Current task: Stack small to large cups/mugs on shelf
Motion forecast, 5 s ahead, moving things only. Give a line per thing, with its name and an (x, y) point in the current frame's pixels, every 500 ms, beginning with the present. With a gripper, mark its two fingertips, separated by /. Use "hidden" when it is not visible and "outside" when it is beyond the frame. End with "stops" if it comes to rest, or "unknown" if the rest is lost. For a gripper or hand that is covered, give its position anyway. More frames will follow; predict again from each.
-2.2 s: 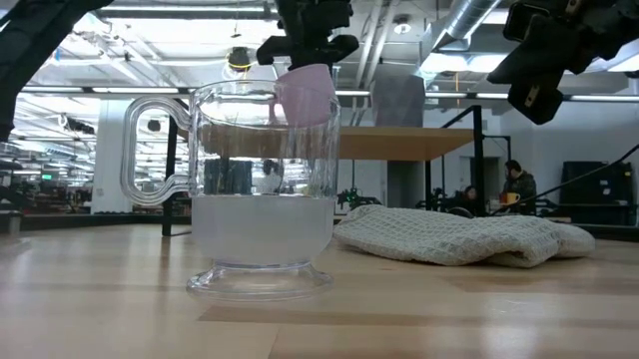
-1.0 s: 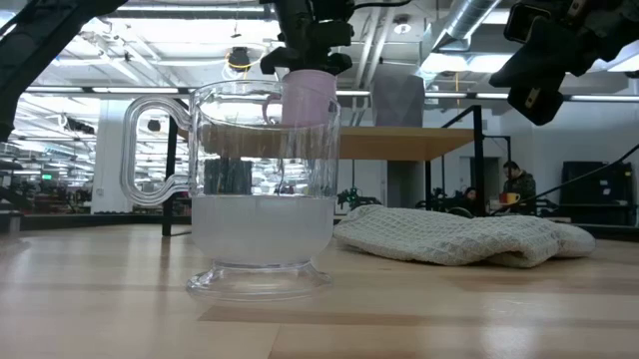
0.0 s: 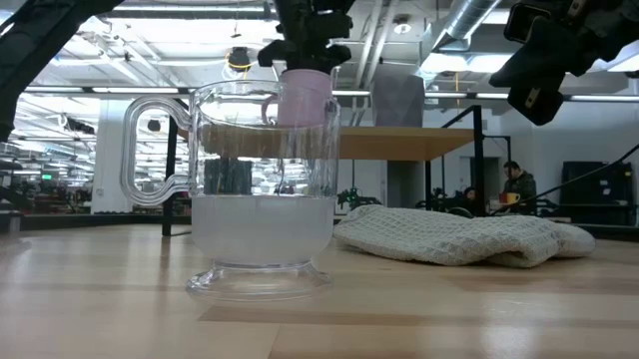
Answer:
robot's left gripper: (325, 106)/(319, 106) (325, 100)/(316, 101) (322, 82)/(313, 83) (316, 53)/(311, 53) (301, 32)/(299, 26) outside outside (247, 53)/(250, 43) (263, 88)/(267, 81) (278, 103)/(282, 99) (277, 112)/(281, 108)
robot's right gripper: (495, 80)/(494, 81) (495, 80)/(494, 81) (495, 80)/(494, 81) (495, 80)/(494, 81) (495, 80)/(494, 81) (495, 80)/(494, 81) (494, 79)/(494, 81) (486, 70)/(485, 72) stops

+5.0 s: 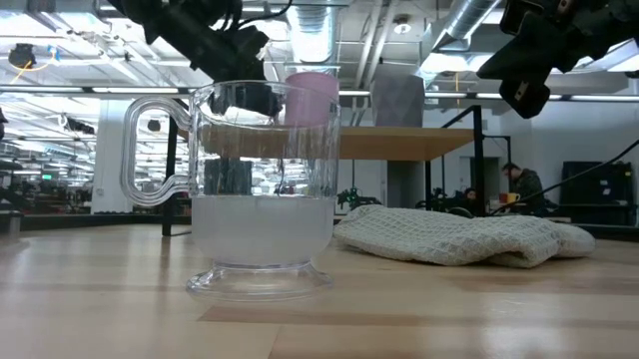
pink mug: (312, 100) (328, 101) stops
robot's left gripper: (277, 112)/(281, 108) (293, 116)/(296, 112) (291, 116)/(295, 112) (303, 118)/(307, 113) (304, 110)/(309, 106) (313, 123)/(316, 121) (292, 132)/(295, 129) (272, 78)/(274, 75) (261, 63)/(262, 59) (253, 57)/(254, 53) (250, 37)/(249, 31)
robot's right gripper: (482, 72)/(481, 73) (483, 72)/(482, 73) (483, 72)/(482, 73) (483, 72)/(482, 74) (483, 72)/(482, 74) (483, 73)/(482, 74) (483, 74)/(483, 75) (477, 77)/(476, 78) (462, 49)/(462, 50) (458, 57)/(458, 58) (442, 60)/(442, 61)

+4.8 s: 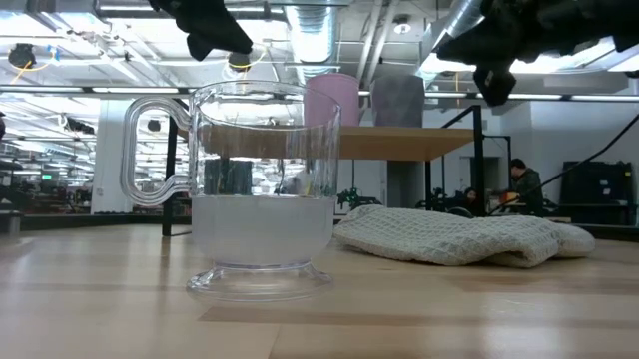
clear footed mug: (252, 185) (252, 185) (252, 185) (252, 185) (252, 185) (252, 185) (252, 185) (252, 185) (248, 184) (228, 183) (196, 173)
robot's left gripper: (251, 51)/(252, 47) (249, 20)/(246, 9) outside outside (263, 21)/outside (273, 61)/(266, 21) (264, 84)/(264, 45) (249, 110)/(249, 87) (247, 137)/(247, 115) (237, 153)/(236, 136) (219, 179)/(218, 177)
robot's right gripper: (443, 53)/(443, 55) (442, 60)/(441, 62) (443, 57)/(442, 59) (448, 56)/(447, 58) (450, 61)/(450, 62) (458, 60)/(457, 62) stops

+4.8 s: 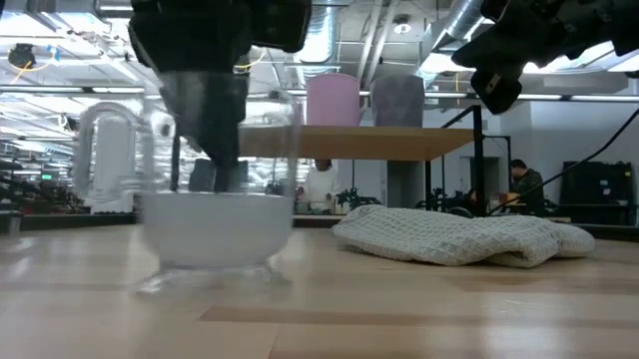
clear footed mug: (208, 183) (178, 158) (211, 15) (243, 10) (252, 47) (249, 70) (247, 92) (252, 98) (262, 100) stops
robot's left gripper: (227, 169)/(226, 161) (212, 175)/(212, 175) (236, 37)/(236, 37) (258, 12)/(258, 12) (270, 47)/(270, 47) (263, 85)/(263, 85) (267, 97)/(267, 97) (277, 105)/(277, 105) (284, 109)/(284, 109) (286, 111)/(282, 111) (285, 113)/(272, 114)
robot's right gripper: (460, 58)/(459, 59) (459, 55)/(458, 57) (459, 56)/(458, 57) (458, 56)/(458, 57) (457, 57)/(456, 59) (445, 66)/(444, 67) stops

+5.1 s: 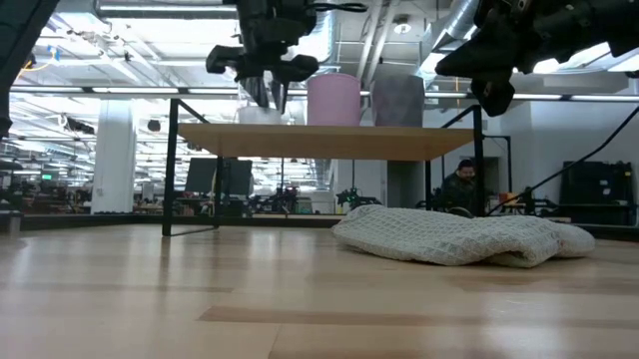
robot's left gripper: (281, 113)/(268, 113) (288, 102)/(277, 103) (278, 68)/(267, 66) outside outside outside (204, 38)/(203, 28) (200, 70)/(202, 63) (187, 84)/(190, 77) (183, 106)/(187, 100) (179, 121)/(182, 115)
robot's right gripper: (441, 68)/(441, 69) (441, 68)/(441, 69) (441, 68)/(441, 69) (441, 67)/(440, 69) (441, 59)/(441, 60) (435, 66)/(434, 67) (440, 62)/(440, 63) (462, 62)/(462, 63) (476, 80)/(476, 81) (483, 89)/(483, 90) (483, 97)/(483, 98)

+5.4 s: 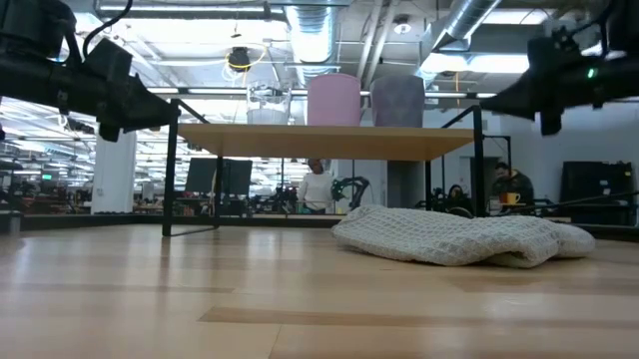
robot's left gripper: (178, 119)/(181, 113) (175, 128)/(179, 123) (174, 137)/(177, 131) stops
robot's right gripper: (481, 103)/(481, 103) (480, 124)/(480, 124) (481, 134)/(481, 134) (483, 146)/(484, 147) stops

